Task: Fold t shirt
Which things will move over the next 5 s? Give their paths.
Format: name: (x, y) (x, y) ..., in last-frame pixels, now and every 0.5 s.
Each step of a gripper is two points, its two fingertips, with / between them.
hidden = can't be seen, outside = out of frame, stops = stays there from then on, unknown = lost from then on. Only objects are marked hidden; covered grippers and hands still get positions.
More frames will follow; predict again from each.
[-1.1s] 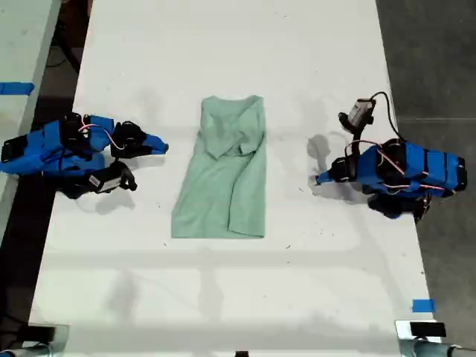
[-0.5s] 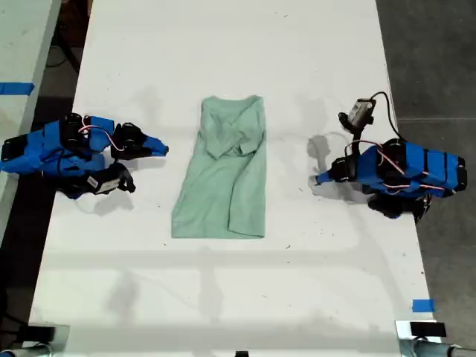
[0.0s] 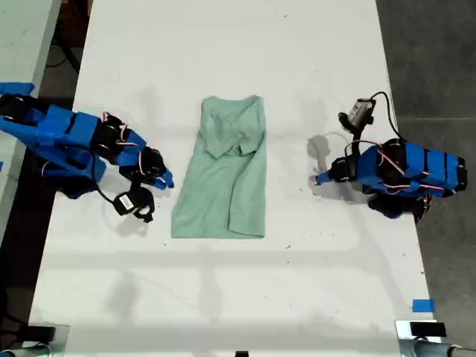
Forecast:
robot's left gripper: (165, 186)/(166, 186) (190, 198)/(202, 202) (180, 196)/(193, 198) (182, 199)/(195, 201) (181, 199)/(181, 199) (190, 192)/(190, 192) (217, 201)/(218, 202) (222, 206)/(234, 210) (202, 193)/(215, 196) (186, 183)/(199, 183) (167, 180)/(170, 179)

